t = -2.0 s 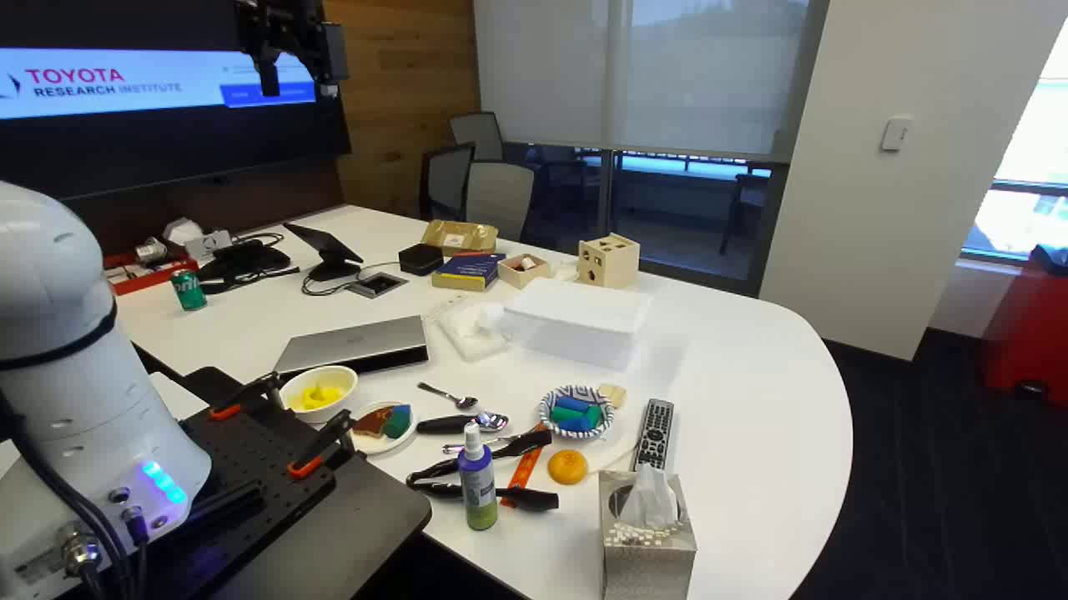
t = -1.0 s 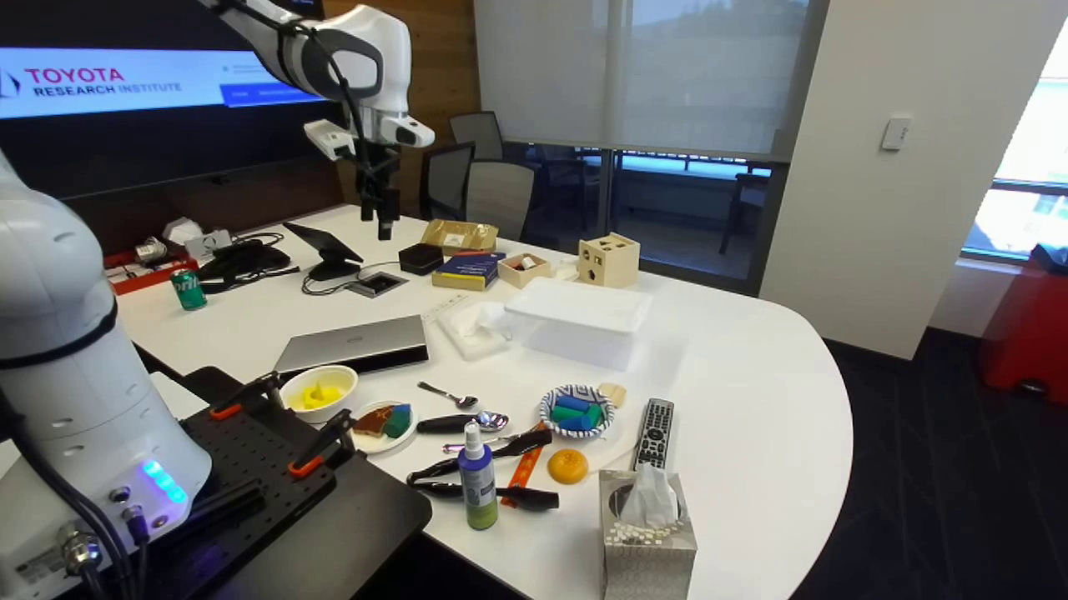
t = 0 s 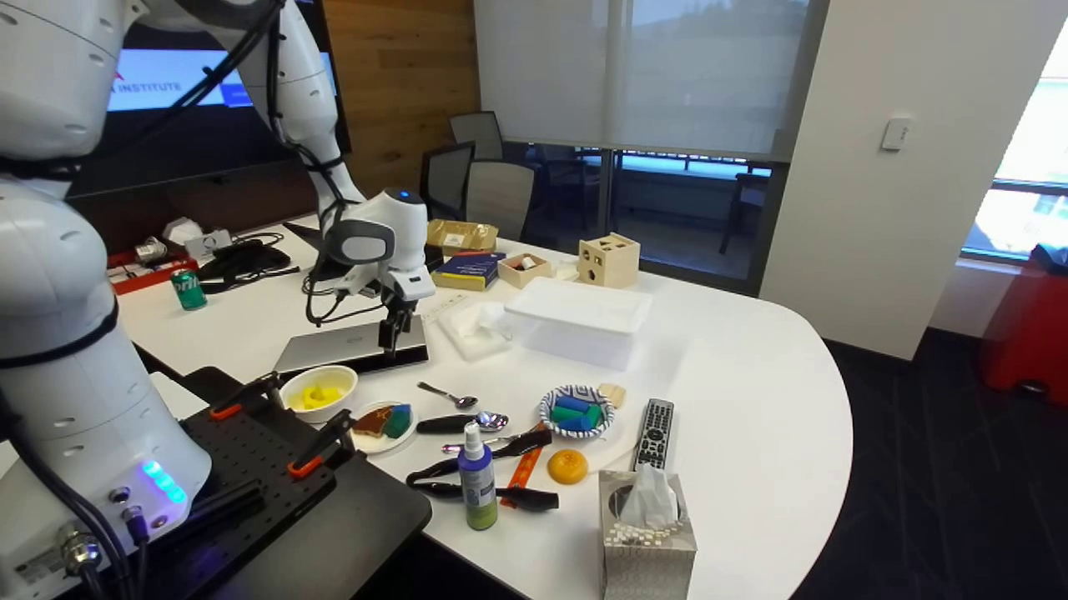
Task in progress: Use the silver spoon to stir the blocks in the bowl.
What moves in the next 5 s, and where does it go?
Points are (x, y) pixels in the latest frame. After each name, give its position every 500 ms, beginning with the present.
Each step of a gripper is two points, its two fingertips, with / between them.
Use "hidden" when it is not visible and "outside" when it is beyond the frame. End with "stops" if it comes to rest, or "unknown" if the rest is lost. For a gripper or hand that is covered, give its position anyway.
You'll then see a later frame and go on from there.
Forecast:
silver spoon: (449, 397) (449, 397) (449, 397) (450, 396) (455, 392) (460, 385) (482, 372) (516, 355) hidden hidden hidden
gripper: (392, 355)/(406, 331) (412, 374)/(428, 351) (431, 389)/(447, 367) (437, 398)/(451, 380) (446, 386)/(450, 381) (446, 383)/(448, 380) (465, 369)/(467, 365) (500, 354)/(502, 350) (513, 341)/(514, 336) (519, 359)/(521, 355) (523, 362)/(526, 358)

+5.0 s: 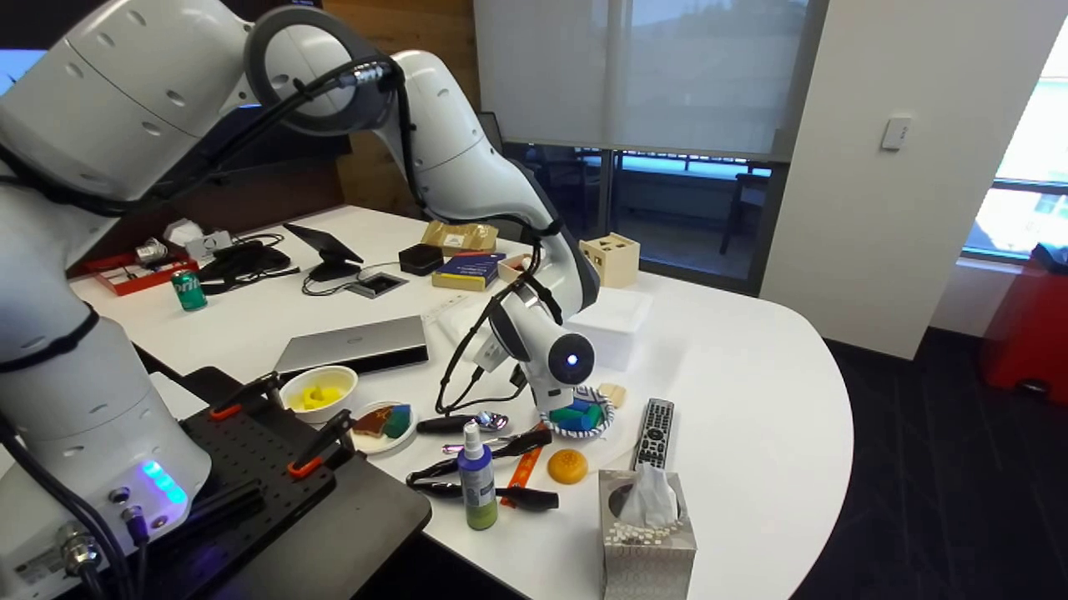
blue block: (576, 405) hidden hidden hidden (581, 427) hidden hidden hidden (589, 423) stops
gripper: (523, 362)/(526, 358) (526, 368)/(529, 364) (525, 382)/(528, 379) (534, 376)/(537, 372) (534, 345)/(536, 340) (526, 343)/(529, 339) (529, 355)/(532, 351) (529, 368)/(533, 364) (530, 380)/(533, 376) (543, 384)/(547, 380) (538, 348)/(541, 344)

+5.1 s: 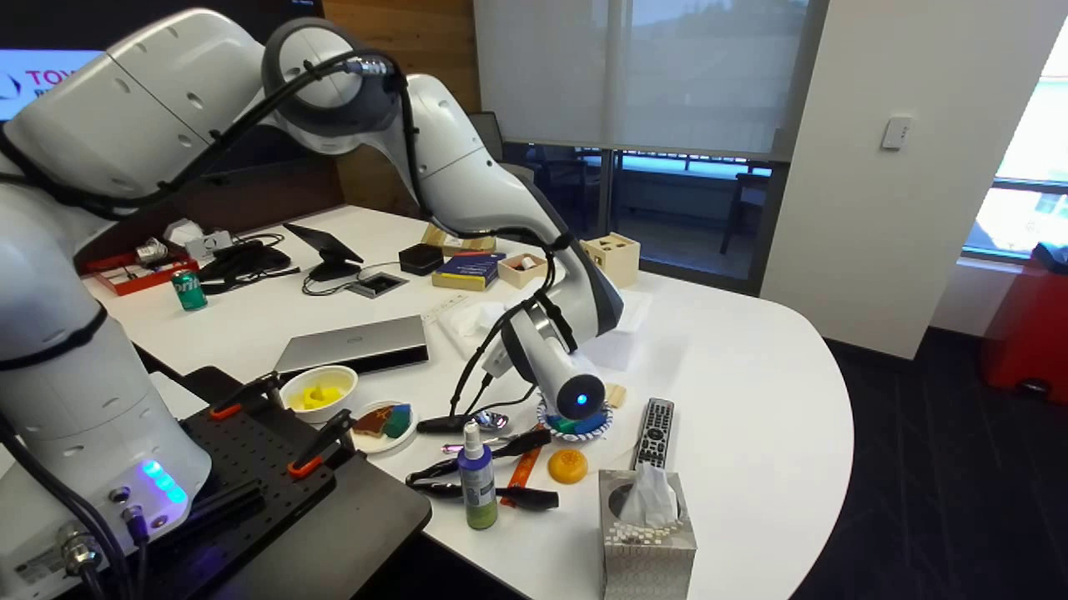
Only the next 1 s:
gripper: (535, 343)/(537, 339) (499, 334)/(501, 329) (478, 339)/(486, 323)

